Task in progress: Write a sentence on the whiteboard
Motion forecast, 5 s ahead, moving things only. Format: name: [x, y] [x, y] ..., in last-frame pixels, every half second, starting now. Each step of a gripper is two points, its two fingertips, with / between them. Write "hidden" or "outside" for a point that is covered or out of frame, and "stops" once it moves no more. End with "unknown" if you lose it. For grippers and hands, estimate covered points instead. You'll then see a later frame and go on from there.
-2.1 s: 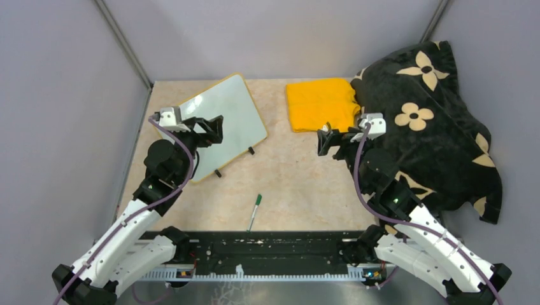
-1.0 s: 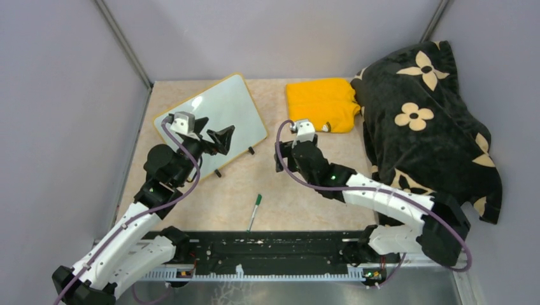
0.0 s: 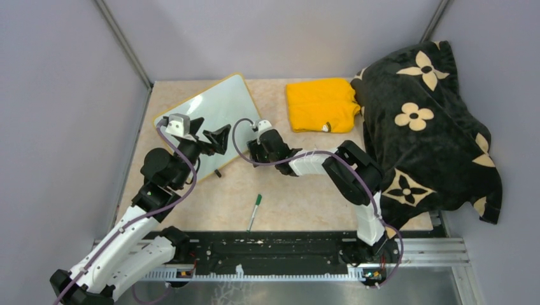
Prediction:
yellow-framed whiteboard: [213, 126] [213, 126] [213, 126] [220, 126] [242, 130] [263, 135] [269, 135] [267, 134] [265, 135] [260, 137] [258, 137]
robot's right gripper: [250, 158]/[262, 152] [250, 156]/[258, 151] [248, 153]/[255, 150] [254, 153]/[255, 152] [274, 163]/[275, 162] [292, 174]/[293, 173] [293, 175]/[294, 175] [290, 174]/[291, 174] [289, 174]/[290, 174] [285, 175]/[287, 174] [278, 180]/[291, 176]

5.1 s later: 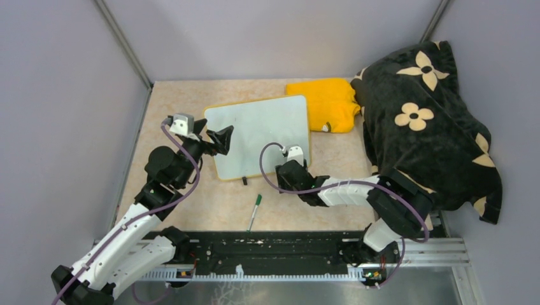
white marker pen: [254, 214] [254, 214] [254, 214] [254, 214] [254, 214] [255, 214] [266, 213] [272, 212] [276, 211] [278, 211] [280, 205]
robot's left gripper: [207, 119]/[232, 126] [202, 120]/[226, 119] [202, 121]/[224, 116] [206, 120]/[230, 121] stops
robot's right gripper: [280, 182]/[294, 178] [277, 191]/[295, 185] [262, 188]/[287, 186] [253, 194]/[277, 191] [253, 204]/[274, 201] [252, 207]/[264, 204] [259, 206]/[261, 206] [274, 203]/[281, 200] [277, 208]/[284, 205] stops

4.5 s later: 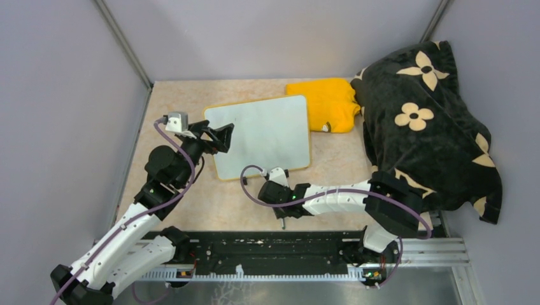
white marker pen: [278, 211] [280, 205] [282, 197] [280, 186] [274, 185] [271, 187] [267, 187] stops
green marker cap: hidden hidden [275, 181] [274, 169] [268, 168] [265, 170] [261, 171] [261, 168] stops
robot's left gripper: [209, 120]/[232, 124] [208, 120]/[231, 123] [218, 123]/[239, 129] [245, 137]/[257, 144] [239, 143]/[254, 139] [238, 145]/[254, 144] [253, 150]/[264, 157] [263, 162]/[266, 170] [265, 168]/[266, 170] stops
robot's right gripper: [279, 210]/[284, 208] [279, 207]/[280, 207] [278, 189]/[279, 188] [278, 182]/[279, 181] [274, 182]/[274, 181] [270, 184]/[270, 183] [266, 184]/[267, 183] [265, 180]/[266, 180] [264, 180]/[265, 179] [259, 185]/[268, 178] [259, 178]/[267, 172]

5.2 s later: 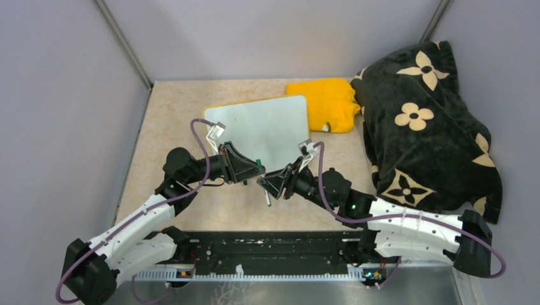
white marker pen: [264, 184] [264, 186] [265, 187] [274, 196] [291, 193] [292, 194] [292, 195] [292, 196] [291, 196] [291, 197] [285, 194]
green marker cap: [260, 165] [260, 168] [256, 168] [242, 154] hidden hidden hidden hidden hidden [208, 168] [208, 168]
robot's left gripper: [265, 168]/[265, 170] [265, 170]/[265, 172] [263, 168]/[263, 169] [246, 152]/[247, 153] [209, 162]/[211, 161] [191, 171]/[193, 170] [199, 170]/[201, 169] [202, 173]/[204, 171] [201, 172]/[207, 168] [186, 163]/[201, 153] [242, 151]/[247, 161]
robot's right gripper: [258, 178]/[265, 174] [259, 181]/[259, 180] [260, 181]/[261, 181] [268, 191]/[269, 190] [287, 186]/[288, 186] [288, 188]/[289, 187] [288, 189]/[289, 188] [287, 190]/[288, 189] [287, 190]/[288, 190] [287, 191]/[288, 191] [277, 188]/[278, 188]

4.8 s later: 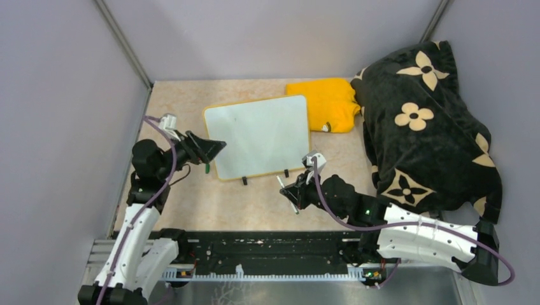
white marker pen: [288, 195] [278, 192] [269, 189] [265, 184] [263, 182] [259, 173] [250, 151] [241, 140] stops
robot's left gripper: [213, 141]/[225, 142] [258, 157]/[258, 169] [260, 162]/[258, 171] [259, 166]/[258, 171] [259, 168]/[258, 168] [256, 161]/[256, 162] [234, 135]/[234, 136] [220, 130]/[220, 130] stops
robot's right gripper: [282, 188]/[283, 188] [272, 190]/[272, 189] [264, 185]/[264, 184] [257, 177]/[258, 176] [256, 176]/[256, 175] [254, 181]/[265, 171] [259, 165]/[268, 155] [245, 150]/[251, 143] [237, 142]/[242, 139] [232, 141]/[236, 138] [233, 139]/[238, 136]

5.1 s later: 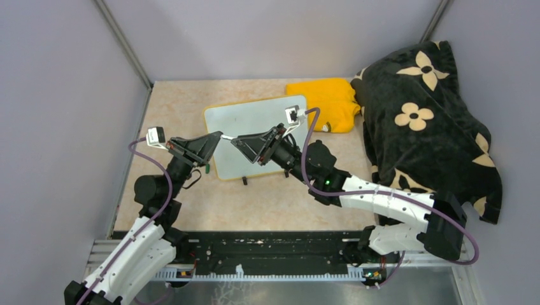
white marker pen: [238, 141] [238, 141] [239, 141] [238, 141] [238, 142] [238, 142] [238, 142] [244, 142] [263, 141] [280, 147] [283, 153]
robot's left gripper: [220, 131]/[220, 131] [220, 132]/[220, 132] [220, 132]/[220, 132] [220, 132]/[219, 131] [219, 132]/[219, 131] [219, 132]/[219, 132] [219, 132]/[219, 132] [220, 132]/[219, 132] [203, 136]/[214, 133] [201, 140]/[224, 139] [203, 135]/[227, 138]
robot's right gripper: [233, 139]/[237, 136] [233, 136]/[236, 134] [230, 136]/[234, 134] [231, 136]/[233, 134] [231, 136]/[232, 136] [231, 138]/[232, 137] [230, 139]/[232, 138] [231, 139]/[231, 138] [265, 137]/[267, 137] [279, 146]/[282, 145] [280, 149]/[282, 148]

